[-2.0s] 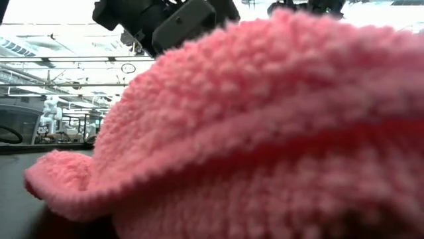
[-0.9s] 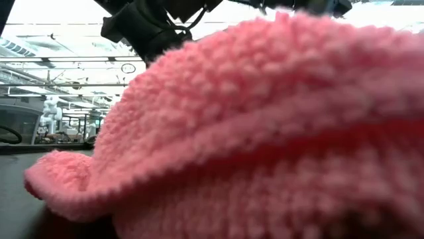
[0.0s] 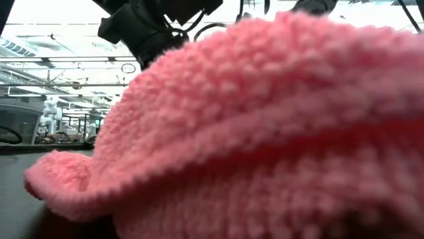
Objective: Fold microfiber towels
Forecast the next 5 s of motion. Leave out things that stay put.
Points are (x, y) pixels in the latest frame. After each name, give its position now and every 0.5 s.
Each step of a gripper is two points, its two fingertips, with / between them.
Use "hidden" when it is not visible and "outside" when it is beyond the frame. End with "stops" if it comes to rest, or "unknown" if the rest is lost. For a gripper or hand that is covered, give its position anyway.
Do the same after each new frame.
blue microfiber towel: hidden hidden hidden hidden hidden hidden hidden hidden hidden (202, 42) (198, 53)
left gripper: (196, 147)/(204, 147) (175, 151)/(186, 151) (170, 146)/(181, 146) (182, 137)/(189, 137) (184, 139)/(191, 138) (190, 140)/(198, 139) (195, 142)/(204, 140) (199, 137)/(207, 135) (200, 124)/(205, 122) (197, 55)/(201, 53) (194, 28)/(197, 26)
right gripper: (242, 147)/(248, 149) (258, 132)/(265, 133) (274, 131)/(280, 132) (282, 145)/(288, 146) (278, 147)/(285, 149) (271, 147)/(277, 148) (263, 146)/(270, 148) (263, 139)/(269, 140) (273, 120)/(280, 121) (279, 99)/(285, 101) (282, 90)/(287, 92)

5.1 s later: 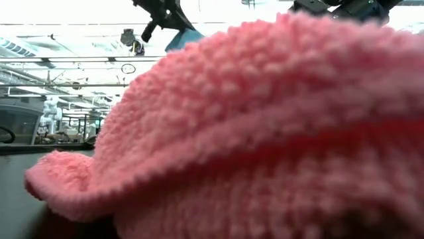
left gripper: (193, 32)/(196, 30) (211, 65)/(215, 63) (217, 82)/(220, 80) (213, 90)/(218, 86) (207, 101)/(215, 97) (199, 118)/(208, 115) (195, 126)/(205, 124) (192, 111)/(200, 109) (187, 104)/(192, 102) (195, 129)/(199, 128) (195, 134)/(199, 133)

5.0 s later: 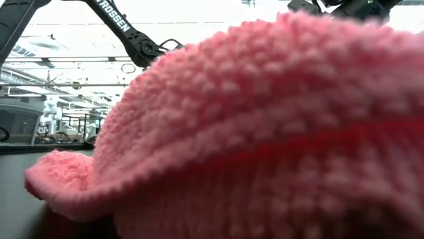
pink microfiber towel: (265, 138) (265, 138) (265, 138) (265, 138) (265, 138) (265, 138) (265, 138) (265, 138) (264, 138) (260, 140) (256, 141)
left gripper: (195, 134)/(199, 133) (182, 100)/(186, 98) (158, 58)/(161, 56) (142, 71)/(146, 69) (164, 89)/(171, 87) (185, 108)/(196, 105) (204, 122)/(217, 119) (209, 120)/(223, 117) (196, 129)/(208, 125) (181, 124)/(191, 122) (166, 120)/(173, 119)
right gripper: (280, 90)/(286, 92) (280, 94)/(285, 96) (274, 116)/(282, 118) (260, 141)/(270, 142) (268, 131)/(276, 132) (275, 121)/(283, 123) (283, 113)/(289, 115) (286, 112)/(293, 114) (287, 117)/(294, 119) (289, 133)/(299, 134) (291, 148)/(304, 150)

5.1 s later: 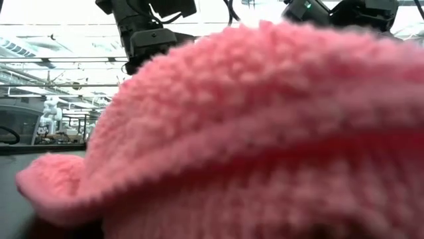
pink microfiber towel: (256, 141) (256, 141) (274, 147) (282, 149) (281, 148) (282, 149) (283, 148) (272, 136) (242, 108) (214, 99) (205, 95)
left gripper: (163, 119)/(170, 118) (166, 124)/(173, 123) (167, 120)/(175, 118) (171, 118)/(180, 114) (177, 137)/(188, 131) (182, 153)/(198, 143) (191, 153)/(205, 143) (198, 114)/(204, 112) (198, 37)/(201, 35) (171, 31)/(174, 29) (154, 41)/(157, 39)
right gripper: (291, 151)/(305, 153) (294, 152)/(301, 154) (276, 118)/(280, 121) (273, 95)/(277, 99) (279, 94)/(283, 98) (281, 97)/(285, 100) (282, 97)/(286, 101) (275, 81)/(279, 84) (254, 39)/(258, 42) (253, 28)/(256, 32) (255, 22)/(258, 25)

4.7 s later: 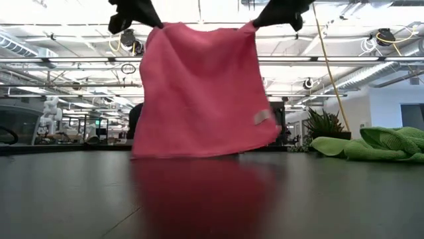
pink microfiber towel: (203, 95) (205, 97) (205, 99) (203, 102) (199, 104) (210, 124) (221, 144) (230, 159) (233, 160) (232, 161) (226, 161)
left gripper: (160, 29)/(163, 27) (155, 45)/(158, 43) (157, 50)/(160, 48) (148, 54)/(152, 52) (132, 60)/(137, 58) (113, 85)/(119, 84) (94, 110)/(101, 109) (86, 132)/(93, 131) (120, 142)/(127, 141) (132, 144)/(139, 142) (112, 132)/(120, 131)
right gripper: (252, 24)/(255, 27) (257, 29)/(260, 32) (262, 44)/(265, 48) (272, 54)/(276, 58) (286, 61)/(291, 64) (315, 81)/(329, 81) (345, 101)/(367, 99) (360, 115)/(387, 111) (319, 104)/(333, 104) (293, 96)/(299, 99) (290, 93)/(295, 96)

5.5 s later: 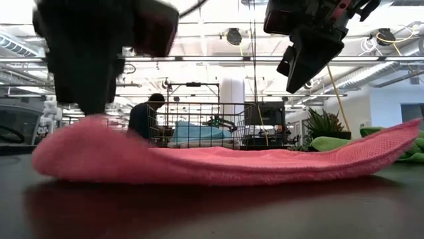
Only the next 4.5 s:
pink microfiber towel: (219, 161) (219, 164) (219, 164) (231, 164) (238, 166) (238, 166) (240, 165) stops
left gripper: (91, 121)/(101, 120) (78, 112)/(98, 110) (136, 144)/(147, 143) (138, 145)/(148, 143) (139, 145)/(146, 144) (116, 147)/(122, 146) (125, 147)/(139, 145) (129, 146)/(143, 144) (132, 145)/(144, 143) (134, 144)/(145, 142)
right gripper: (287, 91)/(292, 94) (275, 99)/(281, 101) (252, 119)/(258, 121) (268, 158)/(278, 158) (277, 142)/(283, 142) (257, 104)/(262, 106) (256, 104)/(261, 107) (268, 118)/(273, 120) (282, 135)/(287, 136) (293, 149)/(299, 149)

